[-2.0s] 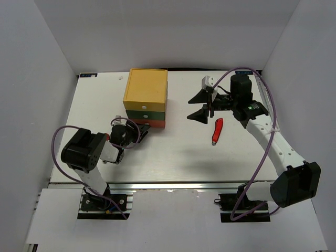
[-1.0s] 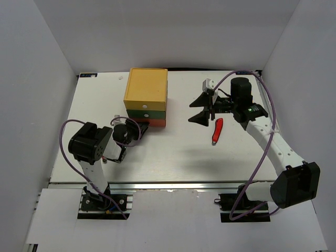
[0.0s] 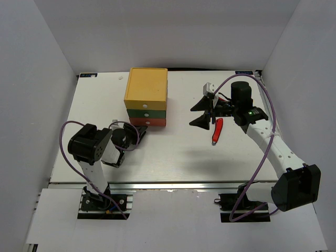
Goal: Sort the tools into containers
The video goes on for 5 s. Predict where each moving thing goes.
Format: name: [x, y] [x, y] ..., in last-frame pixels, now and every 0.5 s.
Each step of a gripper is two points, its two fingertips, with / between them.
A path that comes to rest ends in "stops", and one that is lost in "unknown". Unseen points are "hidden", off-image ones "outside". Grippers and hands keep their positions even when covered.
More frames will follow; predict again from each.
red drawer: [148, 122] [148, 122] [148, 121] [146, 124] [145, 128] [144, 131] stops
red utility knife: [217, 131] [217, 131] [217, 131] [217, 131] [217, 131] [217, 131] [217, 131] [218, 131] [216, 129] [192, 115] [144, 137]
robot's left gripper: [145, 130]/[147, 126] [147, 124]/[149, 120] [148, 123]/[149, 120] [147, 125]/[148, 122] [144, 138]/[145, 135] [142, 144]/[146, 137] [127, 145]/[136, 136] [100, 137]/[114, 126] [87, 137]/[101, 125] [91, 139]/[104, 127] [90, 144]/[103, 132]
robot's right gripper: [189, 123]/[191, 110] [189, 122]/[191, 110] [190, 122]/[191, 110] [190, 123]/[192, 110] [190, 125]/[192, 113] [191, 123]/[197, 112] [209, 124]/[224, 122] [213, 131]/[223, 131] [215, 130]/[221, 129] [177, 127]/[177, 120] [141, 136]/[141, 129]

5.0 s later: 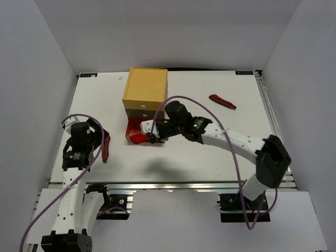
red utility knife: [145, 138] [140, 131] [142, 133] stops
red and black utility knife: [106, 148] [106, 148] [106, 148] [106, 148] [107, 147] [113, 140] [126, 132] [138, 130] [144, 131] stops
robot's left gripper: [91, 143]/[103, 130] [90, 146]/[103, 134] [94, 153]/[107, 141] [97, 152]/[111, 144] [101, 148]/[111, 144] [104, 142]/[109, 139] [129, 133]/[131, 128] [135, 128]/[137, 123] [140, 128]/[143, 117] [129, 118]/[130, 116] [116, 131]/[123, 124]
robot's right gripper: [146, 141]/[145, 134] [142, 131]/[142, 125] [147, 136]/[146, 124] [158, 124]/[157, 112] [174, 121]/[174, 110] [179, 117]/[180, 105] [188, 112]/[191, 101] [192, 113]/[195, 102] [193, 113]/[197, 102] [203, 107]/[213, 99] [216, 104]/[225, 94]

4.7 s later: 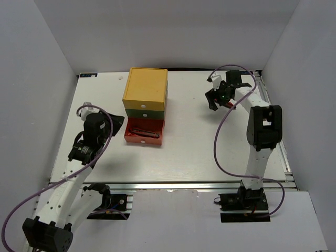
red drawer: [144, 131] [144, 131] [144, 131] [144, 131] [144, 131] [144, 131] [144, 131] [144, 131] [144, 131] [146, 124] [146, 122]
red and black utility knife: [222, 102] [222, 102] [221, 105] [206, 114] [162, 122] [142, 119] [142, 124] [143, 129] hidden hidden hidden
robot's left gripper: [120, 120]/[123, 117] [116, 133]/[123, 126] [115, 134]/[123, 126] [109, 133]/[117, 125] [108, 136]/[115, 127] [107, 140]/[114, 131] [108, 141]/[115, 132] [107, 142]/[114, 132] [99, 143]/[107, 133] stops
robot's right gripper: [210, 108]/[220, 100] [216, 107]/[224, 98] [218, 107]/[221, 104] [210, 122]/[211, 118] [153, 133]/[153, 127] [139, 121]/[142, 116] [139, 132]/[143, 120] [143, 160]/[143, 160] [144, 147]/[144, 144] [146, 138]/[148, 124] [146, 148]/[145, 133]

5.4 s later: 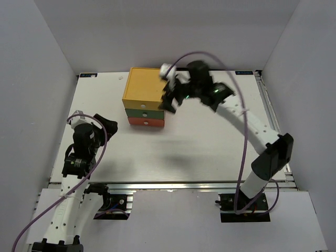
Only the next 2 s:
robot's left gripper: [103, 133]/[115, 122] [107, 114]/[119, 105] [108, 110]/[121, 103] [108, 112]/[121, 106] [110, 114]/[122, 108]
robot's right gripper: [158, 108]/[163, 92] [226, 80]/[242, 77] [241, 97]/[260, 95] [240, 103]/[259, 101] [240, 108]/[258, 105]

